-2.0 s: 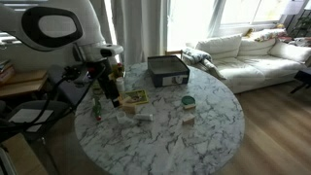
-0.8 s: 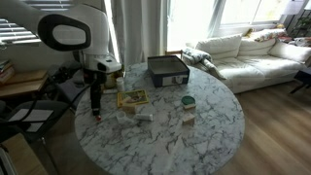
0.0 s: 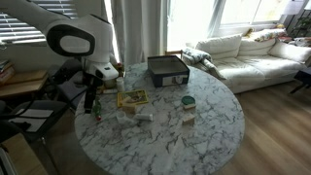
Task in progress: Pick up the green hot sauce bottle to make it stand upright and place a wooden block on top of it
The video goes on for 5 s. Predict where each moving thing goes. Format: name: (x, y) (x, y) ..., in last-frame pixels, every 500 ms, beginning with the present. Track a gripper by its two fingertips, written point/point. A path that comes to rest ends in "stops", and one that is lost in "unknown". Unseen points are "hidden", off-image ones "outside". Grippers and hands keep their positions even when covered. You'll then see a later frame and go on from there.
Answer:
green hot sauce bottle: (97, 109) (97, 109) (97, 109) hidden hidden hidden hidden hidden hidden (104, 104) (104, 102)
gripper: (89, 113)/(92, 101) (88, 112)/(95, 98) (89, 113)/(98, 98) (86, 117)/(96, 103) (89, 115)/(97, 106) (92, 119)/(101, 109) (95, 119)/(100, 112) (98, 116)/(102, 112) (102, 115)/(105, 111) (106, 109)/(109, 105) (105, 100)/(108, 95)

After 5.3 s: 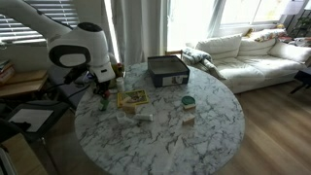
gripper: (104, 98)/(107, 94) (102, 94)/(103, 90) (100, 94)/(101, 90) (98, 95)/(99, 91) (98, 93)/(100, 86) (106, 91)/(110, 80) (115, 99)/(119, 89) (122, 106)/(126, 97) (128, 107)/(130, 100) (128, 109)/(130, 99) (128, 108)/(129, 105)

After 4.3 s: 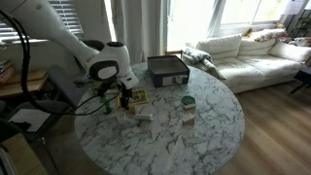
wooden block: (129, 106) (128, 106) (128, 105) (118, 96) (103, 84) (96, 81) (97, 83) (99, 85) stops
gripper: (128, 109)/(130, 98) (128, 109)/(129, 103) (128, 107)/(129, 103) (120, 99)/(120, 96) (102, 83)/(100, 81) (92, 83)/(89, 81) (96, 86)/(92, 84) (99, 87)/(96, 85) stops

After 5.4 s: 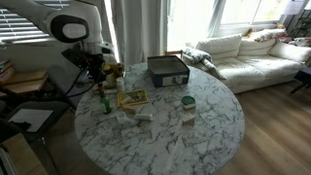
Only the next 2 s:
gripper: (101, 87)/(98, 85) (101, 87)/(98, 85) (102, 87)/(97, 84) (104, 86)/(95, 79) (96, 71)/(93, 62)

